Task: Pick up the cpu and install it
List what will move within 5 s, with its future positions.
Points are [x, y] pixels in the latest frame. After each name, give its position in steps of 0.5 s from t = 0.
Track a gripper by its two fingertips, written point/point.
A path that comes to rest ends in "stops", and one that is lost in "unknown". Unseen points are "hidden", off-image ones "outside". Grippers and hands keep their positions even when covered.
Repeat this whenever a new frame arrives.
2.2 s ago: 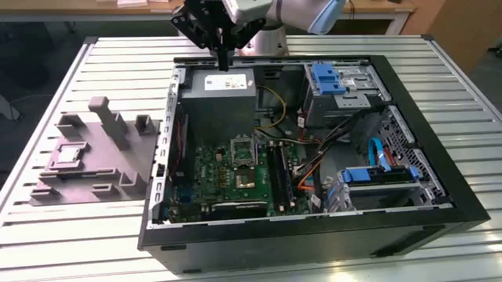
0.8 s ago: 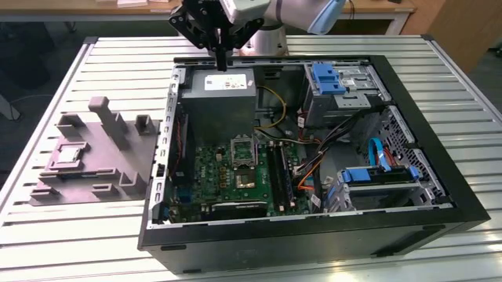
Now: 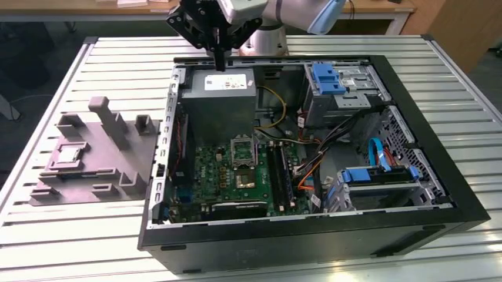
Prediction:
gripper: [222, 70]/[221, 70] [219, 70]/[218, 70] [216, 70]/[216, 70] [216, 70]/[215, 70] [215, 70]/[214, 70] [213, 70]/[213, 70] [212, 70]/[212, 70] stops

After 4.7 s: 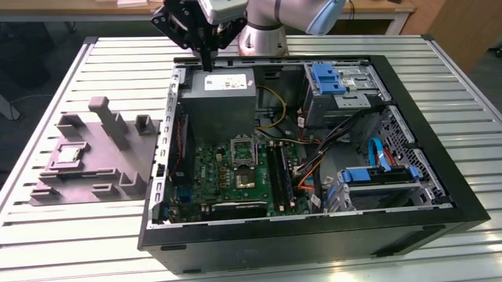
gripper: [209, 70]/[209, 70] [209, 70]/[208, 70] [208, 70]/[208, 70] [207, 70]/[207, 70] [206, 70]/[205, 70] [205, 70]/[205, 70] [204, 70]/[204, 70] [201, 71]/[200, 71] stops

